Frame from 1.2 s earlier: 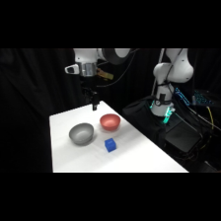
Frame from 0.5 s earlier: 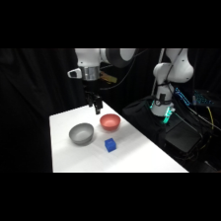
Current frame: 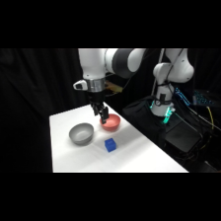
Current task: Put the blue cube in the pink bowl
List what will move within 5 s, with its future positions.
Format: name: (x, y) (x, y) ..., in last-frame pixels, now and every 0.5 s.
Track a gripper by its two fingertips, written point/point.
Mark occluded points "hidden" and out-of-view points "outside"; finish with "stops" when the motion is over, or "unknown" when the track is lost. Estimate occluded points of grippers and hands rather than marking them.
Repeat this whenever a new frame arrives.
blue cube: (110, 145) (110, 145) (110, 145) (110, 145) (110, 145) (110, 145) (110, 145) (110, 145) (110, 140) (108, 129) (104, 117)
gripper: (97, 115)/(104, 123) (101, 124)/(108, 133) (104, 131)/(111, 141) (107, 135)/(113, 145) (107, 137)/(113, 147) (108, 138)/(113, 149) (109, 142)/(113, 149) (110, 143)/(112, 148) (110, 138)/(113, 143) (107, 127)/(111, 132) (103, 115)/(107, 119)

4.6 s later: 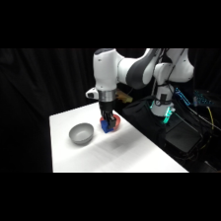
blue cube: (107, 126) (103, 115) (102, 108) (106, 104) (109, 100) (111, 105) (111, 111) (112, 117) (112, 120) (112, 122) (112, 124)
gripper: (106, 124)/(110, 129) (102, 113)/(106, 117) (101, 107)/(104, 111) (107, 102)/(110, 106) (109, 100)/(111, 103) (110, 103)/(111, 105) (111, 111)/(112, 114) (112, 116)/(113, 119) (111, 116)/(112, 122) (109, 114)/(111, 120) (107, 102)/(109, 108)

